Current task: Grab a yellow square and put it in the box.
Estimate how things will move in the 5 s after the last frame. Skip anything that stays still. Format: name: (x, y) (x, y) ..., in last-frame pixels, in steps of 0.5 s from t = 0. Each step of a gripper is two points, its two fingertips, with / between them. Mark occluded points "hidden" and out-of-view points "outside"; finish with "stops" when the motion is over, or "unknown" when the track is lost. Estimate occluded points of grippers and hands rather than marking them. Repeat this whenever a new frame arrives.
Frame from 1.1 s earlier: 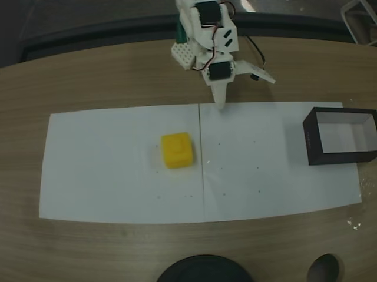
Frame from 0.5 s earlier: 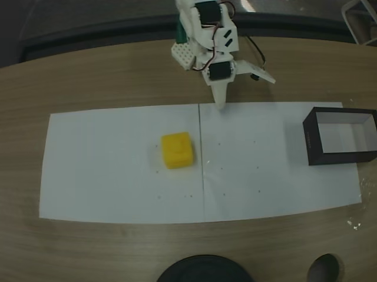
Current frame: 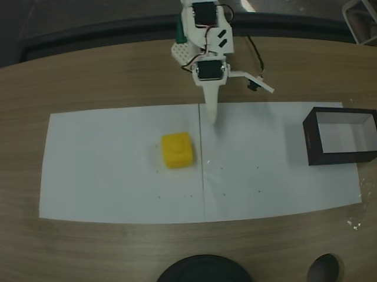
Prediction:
yellow cube: (177, 150) (177, 150) (177, 150) (179, 151) (236, 122) (331, 82) (358, 95) (363, 108) (362, 122) (361, 135) (361, 135)
white robot gripper: (213, 123)/(212, 118) (187, 139)/(191, 123) (170, 157)/(175, 130) (178, 171)/(180, 139) (243, 136)/(229, 114) (348, 91)/(315, 78) (370, 101)/(348, 97) (340, 85)/(325, 82) (296, 62)/(287, 59) (253, 39)/(250, 36) (219, 60)/(218, 57)

